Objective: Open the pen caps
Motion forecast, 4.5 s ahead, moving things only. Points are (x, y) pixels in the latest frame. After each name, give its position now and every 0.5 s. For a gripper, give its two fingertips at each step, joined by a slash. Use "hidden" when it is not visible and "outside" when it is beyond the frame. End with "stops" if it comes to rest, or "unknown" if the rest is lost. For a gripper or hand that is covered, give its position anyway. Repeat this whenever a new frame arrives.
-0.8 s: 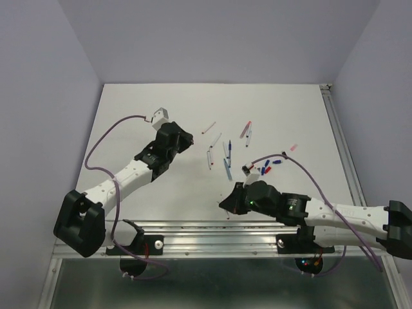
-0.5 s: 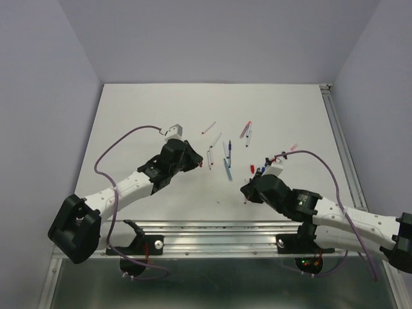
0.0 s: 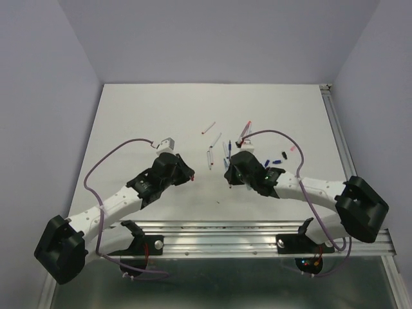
white pen with red tip: (230, 176) (220, 172) (222, 171) hidden hidden hidden hidden (223, 171) stops
red pen cap: (192, 178) (189, 183) (194, 186) (222, 182) (250, 182) (257, 184) (260, 184) stops
light blue pen cap: (249, 186) (249, 186) (249, 186) (249, 186) (249, 186) (247, 186) (243, 187) (239, 188) (234, 189) (233, 189)
robot's left gripper: (191, 172)/(193, 171) (186, 177)/(188, 176) (188, 179)/(190, 178) (219, 176)/(221, 176) (256, 177)/(258, 178) (257, 180)/(260, 180) (251, 176)/(264, 179) (194, 161)/(214, 158) (150, 167)/(167, 154) (152, 169)/(170, 157)
robot's right gripper: (226, 174)/(227, 174) (217, 170)/(219, 170) (215, 156)/(235, 158) (255, 160)/(272, 172) (273, 164)/(289, 181) (279, 165)/(293, 181) (278, 166)/(292, 182) (274, 167)/(290, 181) (270, 171)/(290, 184) (268, 167)/(287, 178)

